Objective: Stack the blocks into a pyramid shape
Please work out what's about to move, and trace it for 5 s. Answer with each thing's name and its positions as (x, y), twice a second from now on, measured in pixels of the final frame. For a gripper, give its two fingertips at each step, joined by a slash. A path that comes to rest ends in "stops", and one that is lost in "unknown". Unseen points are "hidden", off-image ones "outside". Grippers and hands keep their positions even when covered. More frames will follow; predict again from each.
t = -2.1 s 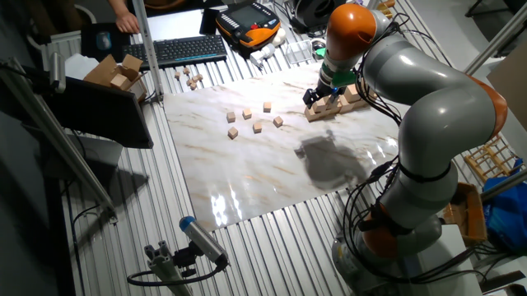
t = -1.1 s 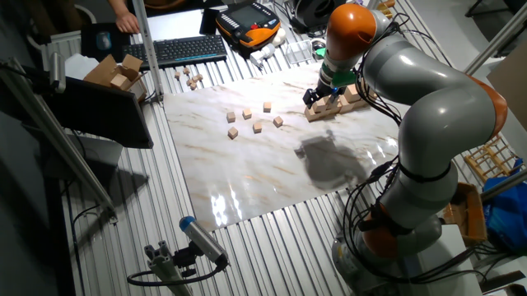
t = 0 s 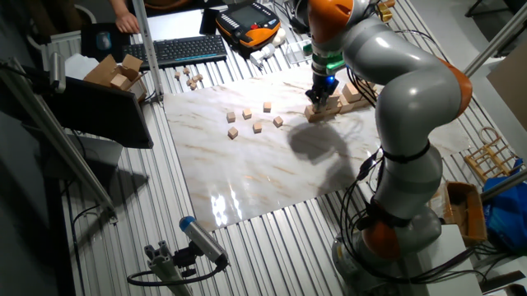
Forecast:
gripper: (316, 109)/(321, 106) (318, 107)/(318, 107) (318, 107)/(318, 107) (318, 107)/(318, 107) (318, 107)/(318, 107) (310, 107)/(311, 107) (289, 108)/(295, 106) (274, 112)/(285, 109) (266, 123)/(277, 121) stops

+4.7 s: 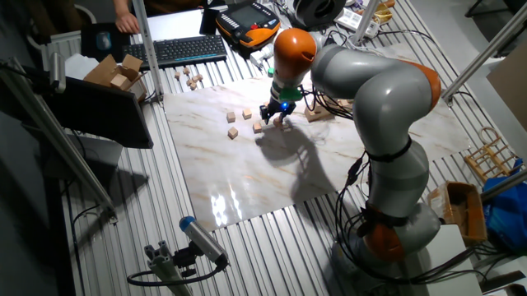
gripper: (267, 123)/(279, 121) (265, 122)/(281, 121) (257, 123)/(273, 123) (244, 129)/(261, 129) (242, 130)/(259, 129) (243, 131)/(259, 127) (238, 129)/(254, 126) (224, 128)/(240, 123) (219, 129)/(234, 123) (223, 131)/(235, 125) (227, 132)/(236, 127)

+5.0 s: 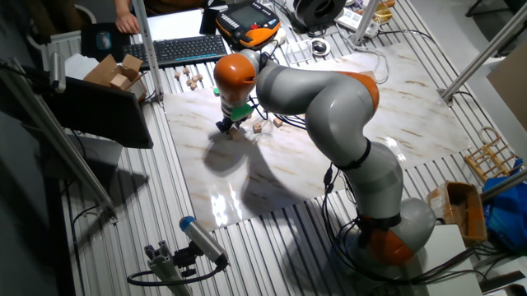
small wooden cube: (232, 132) (233, 132) (240, 131) (247, 129) (253, 128) (259, 127) (263, 129) stops
small wooden cube: (257, 127) (257, 127) (257, 127) (260, 126) (263, 125) (266, 125) (269, 126) stops
gripper: (227, 132)/(236, 127) (231, 131)/(236, 128) (236, 131)/(242, 127) (243, 129)/(248, 125) (248, 128)/(253, 124) (254, 127)/(259, 123) stops

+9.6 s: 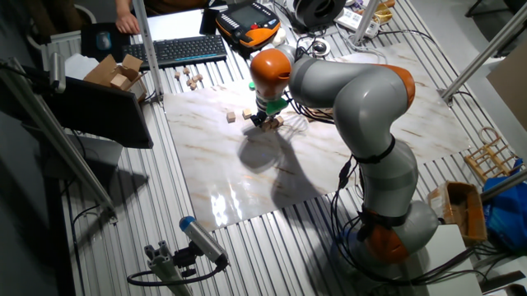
gripper: (260, 126)/(270, 121) (259, 126)/(269, 121) (260, 124)/(269, 119) (261, 123)/(271, 118) (259, 124)/(269, 119) (260, 124)/(269, 119) (260, 124)/(270, 118) (261, 123)/(270, 118) (254, 122)/(264, 117) (242, 121)/(253, 117) (231, 122)/(243, 119)

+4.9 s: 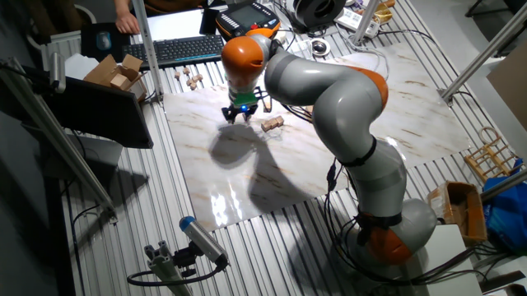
small wooden cube: (231, 117) (231, 117) (231, 117) (231, 117) (231, 117) (231, 117) (231, 117) (241, 113) (255, 111) (267, 112) (273, 115)
gripper: (232, 122)/(244, 119) (230, 122)/(242, 119) (231, 122)/(242, 119) (228, 121)/(239, 118) (224, 119)/(235, 116) (225, 119)/(236, 116) (227, 119)/(234, 117) (236, 117)/(243, 115) (250, 112)/(256, 110) (263, 113)/(269, 111) (269, 116)/(275, 113)

